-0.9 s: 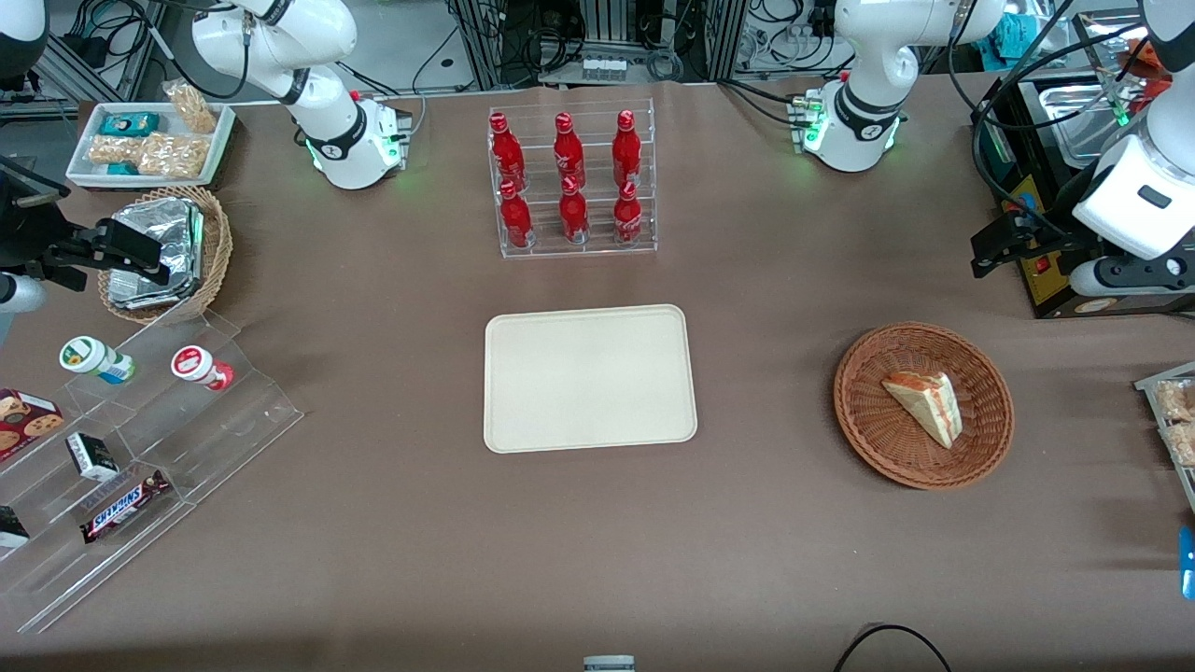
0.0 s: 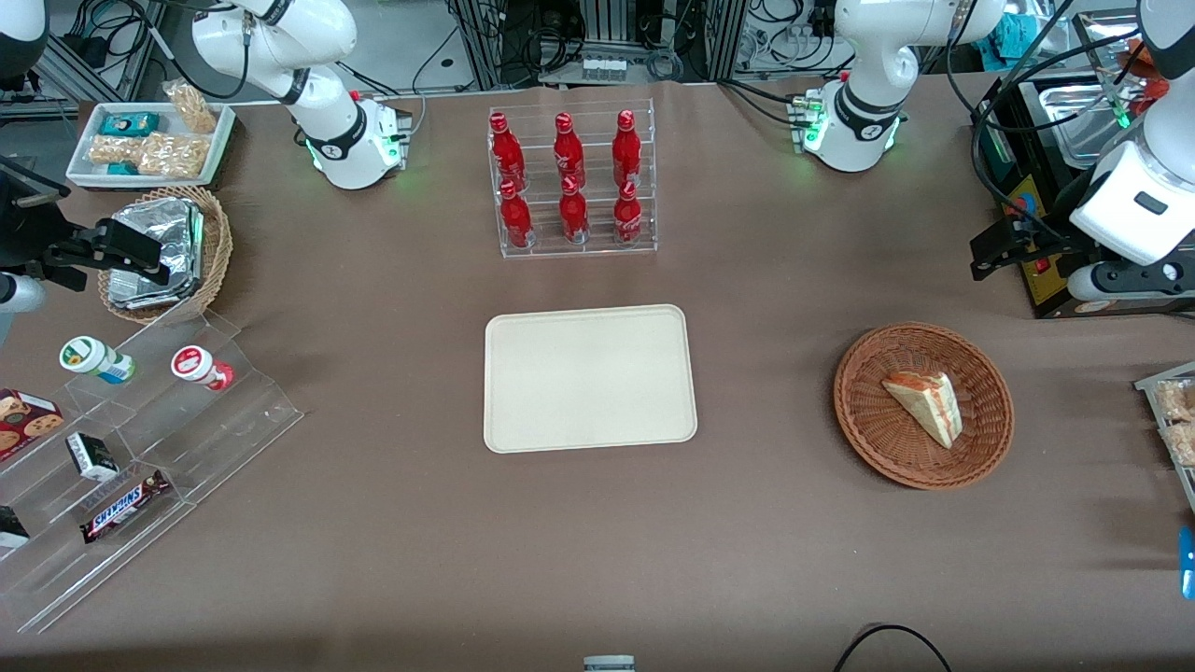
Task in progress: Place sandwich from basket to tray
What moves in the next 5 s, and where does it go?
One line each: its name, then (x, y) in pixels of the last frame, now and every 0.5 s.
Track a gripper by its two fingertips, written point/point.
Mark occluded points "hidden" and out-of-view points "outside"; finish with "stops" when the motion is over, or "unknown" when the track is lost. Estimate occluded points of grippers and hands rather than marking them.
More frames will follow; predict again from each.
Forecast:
triangular sandwich: (926, 403) (926, 403) (926, 403) (926, 403) (926, 402) (924, 398) (804, 400) (670, 397) (599, 385) (586, 381) (586, 381)
gripper: (978, 273)/(1056, 269) (948, 296)/(1018, 292) (932, 366)/(992, 359) (932, 393)/(971, 365) (911, 409)/(937, 380) (921, 385)/(929, 379) (816, 368)/(824, 367) (649, 372)/(658, 371) (587, 364)/(595, 363) (570, 365)/(598, 361) (609, 360)/(663, 347)

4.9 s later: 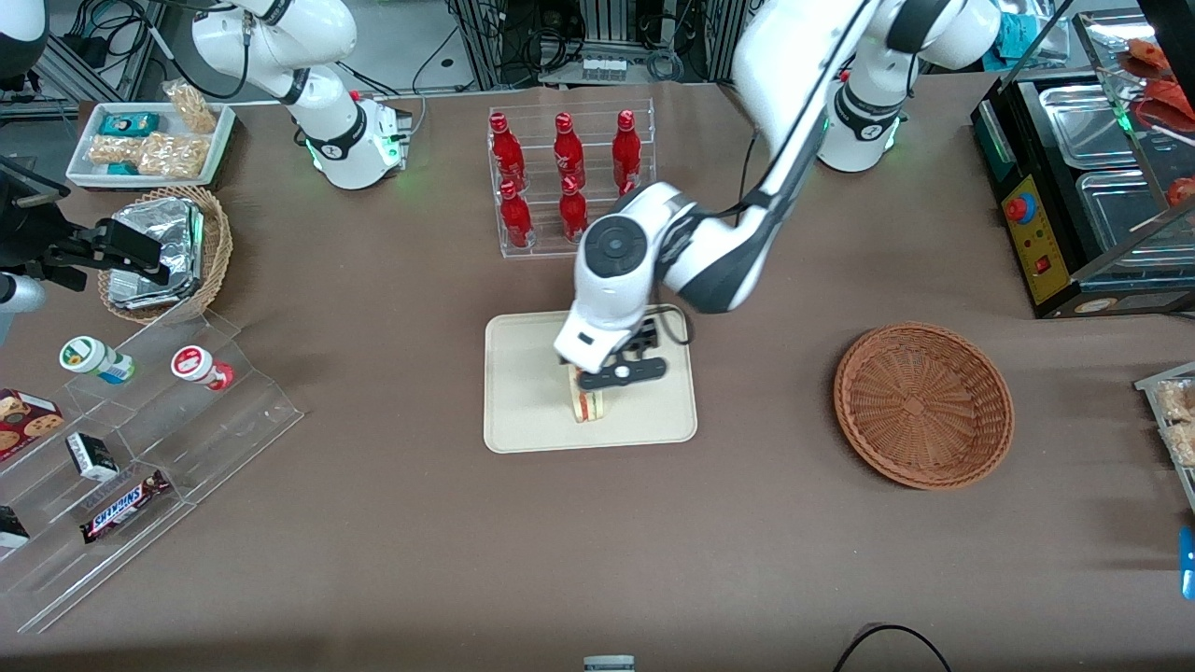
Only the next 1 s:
gripper: (582, 365)/(634, 355) (688, 357)/(745, 348) (836, 317)/(900, 316)

